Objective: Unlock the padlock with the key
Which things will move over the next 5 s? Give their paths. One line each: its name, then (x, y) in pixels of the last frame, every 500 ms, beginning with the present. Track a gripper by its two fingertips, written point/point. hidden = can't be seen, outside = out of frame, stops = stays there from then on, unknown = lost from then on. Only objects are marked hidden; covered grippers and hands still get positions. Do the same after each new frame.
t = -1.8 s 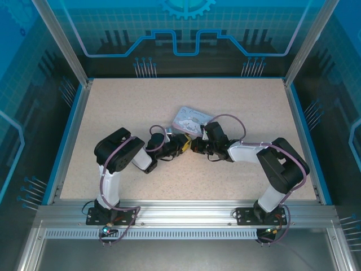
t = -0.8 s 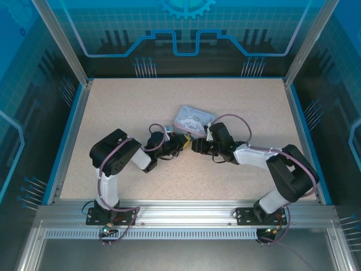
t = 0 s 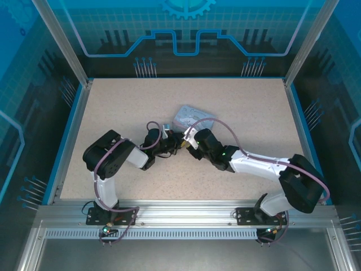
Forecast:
light blue cartoon tin box: (194, 122) (193, 122) (193, 122) (191, 121) (188, 121) (189, 121) (188, 123) (187, 124) (186, 126) (187, 126) (180, 124)
robot's left gripper: (188, 138)/(188, 138) (188, 138)/(188, 138) (187, 138)/(187, 138) (184, 136)/(184, 136) (183, 137)/(183, 137) (182, 137)/(182, 137) (182, 138)/(182, 137) (182, 139)/(182, 139) (183, 144)/(184, 143) (170, 137)/(177, 131) (146, 128)/(155, 121)
robot's right gripper: (191, 145)/(196, 138) (192, 143)/(196, 137) (192, 141)/(195, 136) (190, 143)/(194, 137) (189, 140)/(192, 136) (189, 140)/(189, 140) (188, 141)/(188, 141) (188, 146)/(193, 140) (196, 140)/(206, 134) (198, 128)/(213, 127) (182, 113)/(195, 115)

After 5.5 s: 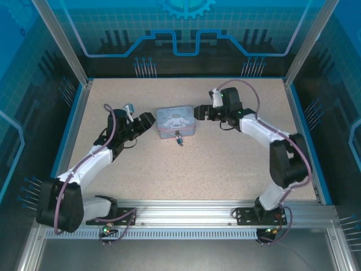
small blue padlock: (179, 140) (179, 140) (179, 140) (179, 140) (178, 139) (179, 139) (183, 140) (185, 138) (187, 134) (190, 129) (194, 128)
small silver key: (181, 145) (181, 145) (180, 145) hidden hidden (179, 145) (182, 145) (184, 143) (186, 140) (188, 135) (193, 134)
robot's left gripper: (145, 124)/(154, 118) (159, 111)/(166, 105) (165, 110)/(171, 105) (167, 111)/(173, 106) (167, 111)/(173, 106) (167, 116)/(173, 112) (171, 124)/(178, 120) (173, 127)/(180, 123) (176, 129)/(183, 125) stops
robot's right gripper: (195, 113)/(208, 112) (187, 145)/(195, 145) (182, 142)/(188, 142) (179, 141)/(183, 141) (179, 141)/(182, 141) (180, 140)/(180, 140) (185, 140)/(185, 140) (187, 139)/(187, 139) (189, 136)/(189, 136) (191, 128)/(191, 128) (197, 130)/(197, 130)

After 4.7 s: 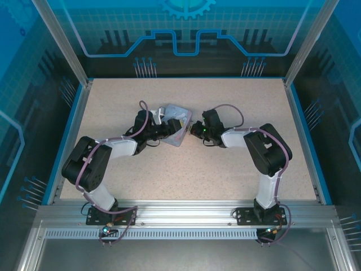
small blue padlock: (191, 128) (196, 128) (196, 138) (195, 148) (195, 155) (195, 157) (194, 160) stops
small silver key: (190, 134) (195, 135) (195, 145) (196, 155) (195, 162) (194, 164) (193, 167) stops
robot's left gripper: (177, 130)/(183, 126) (172, 130)/(178, 125) (164, 125)/(170, 119) (131, 117)/(143, 111) (118, 128)/(132, 120) (116, 129)/(131, 121) (116, 131)/(131, 124) (112, 130)/(129, 123) (108, 129)/(126, 121) stops
robot's right gripper: (192, 129)/(192, 129) (198, 130)/(198, 130) (202, 135)/(202, 135) (205, 148)/(205, 148) (194, 160)/(194, 160) (192, 161)/(192, 161) (193, 161)/(196, 162) (196, 159)/(203, 160) (205, 143)/(216, 143) (227, 131)/(244, 133) (245, 128)/(265, 132)

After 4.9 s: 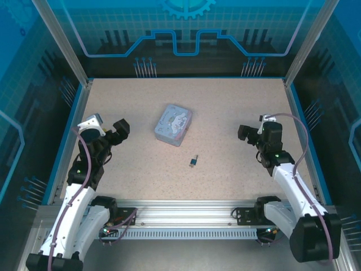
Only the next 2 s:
robot's left gripper: (105, 129)/(123, 121) (105, 130)/(124, 122) (107, 133)/(127, 129) (118, 128)/(137, 128) (118, 127)/(136, 127)
robot's right gripper: (244, 127)/(264, 131) (241, 128)/(261, 129) (234, 128)/(253, 126) stops

